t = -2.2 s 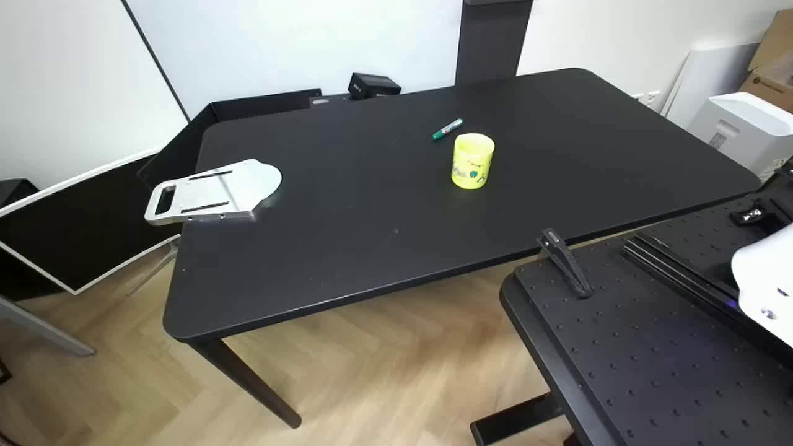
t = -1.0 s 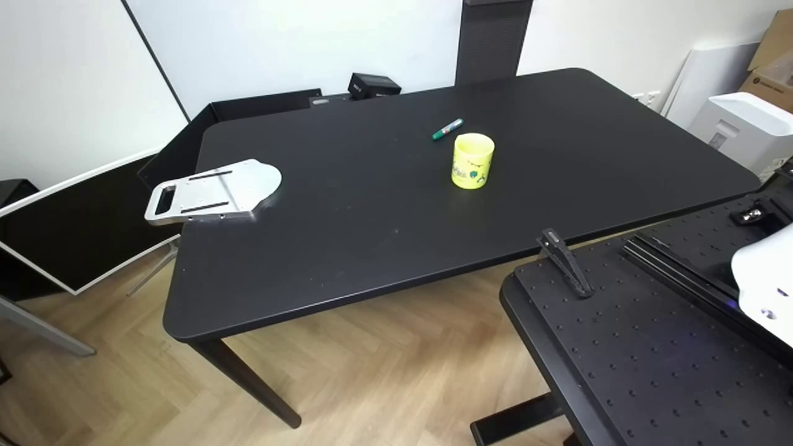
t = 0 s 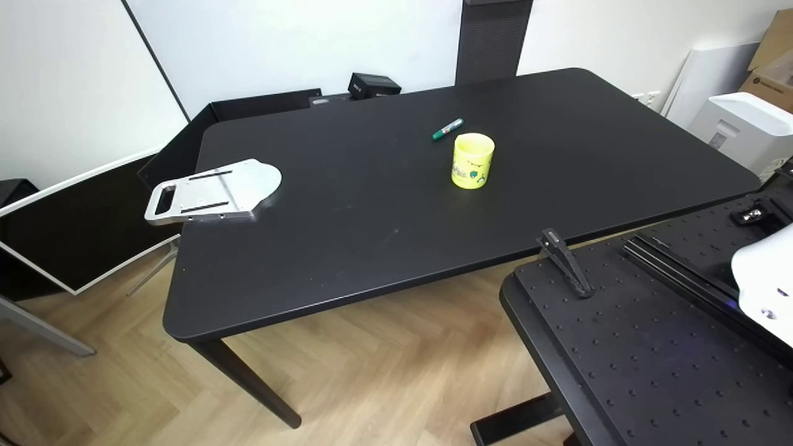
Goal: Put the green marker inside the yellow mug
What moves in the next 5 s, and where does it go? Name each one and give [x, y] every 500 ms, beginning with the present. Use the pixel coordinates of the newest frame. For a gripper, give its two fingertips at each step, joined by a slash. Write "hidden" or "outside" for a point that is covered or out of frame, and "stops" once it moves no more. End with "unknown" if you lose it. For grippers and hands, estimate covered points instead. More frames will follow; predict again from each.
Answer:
gripper: outside outside outside outside [507, 10]/outside [504, 11]/outside [504, 11]/outside [483, 18]/[452, 5] [474, 51]/[446, 39] [470, 70]/[443, 58] [470, 78]/[443, 67]

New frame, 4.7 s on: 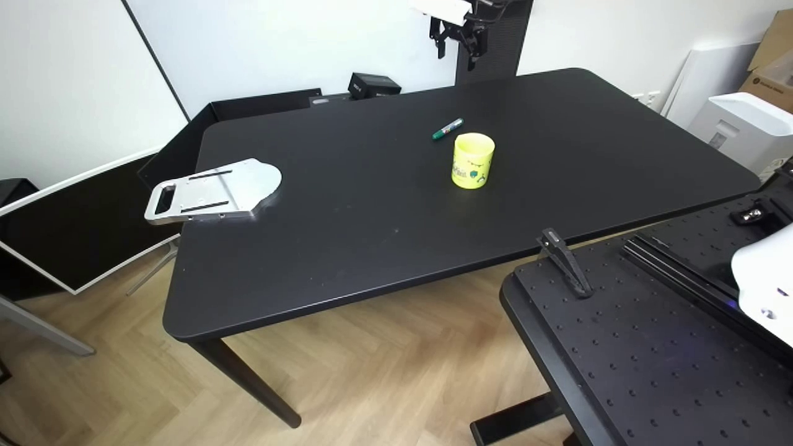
green marker: [447, 129] [447, 129] [447, 129] [449, 128] [454, 127] [459, 118] [466, 94] [472, 70] [472, 67] [472, 71] [473, 77]
gripper: [469, 69]/[442, 57] [470, 95]/[444, 84] [470, 120]/[446, 107] [473, 130]/[453, 119] [468, 130]/[461, 125] [476, 115]/[471, 112] [487, 83]/[480, 83] [486, 54]/[478, 56] [480, 49]/[471, 52] [480, 53]/[472, 56] [479, 59]/[471, 63]

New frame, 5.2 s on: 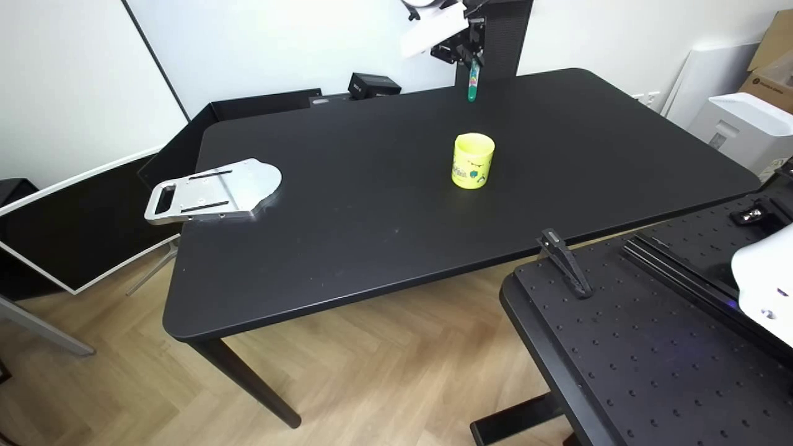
green marker: [473, 79] [477, 92] [475, 104] [466, 113] [465, 123] [467, 128] stops
gripper: [480, 64]/[472, 68] [483, 77]/[474, 81] [481, 86]/[473, 91] [467, 97]/[459, 101] [465, 106]/[457, 111] [468, 112]/[460, 116] [468, 112]/[460, 116] [468, 112]/[460, 116] [468, 112]/[460, 116] [468, 112]/[460, 116] [463, 116]/[455, 120]

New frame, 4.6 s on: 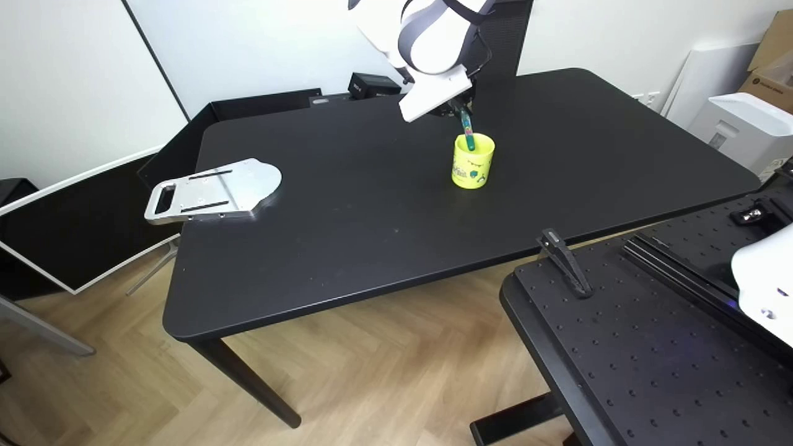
green marker: [467, 129] [463, 132] [460, 133] [454, 128] [450, 125] [450, 125] [450, 126] [450, 126] [450, 129] [451, 136] [457, 146]
gripper: [468, 112]/[460, 117] [462, 117]/[453, 121] [459, 116]/[451, 121] [452, 110]/[444, 114] [447, 105]/[439, 109] [447, 105]/[439, 109] [447, 107]/[439, 111] [447, 107]/[439, 111] [447, 107]/[439, 111] [448, 116]/[440, 120] [459, 117]/[438, 129]

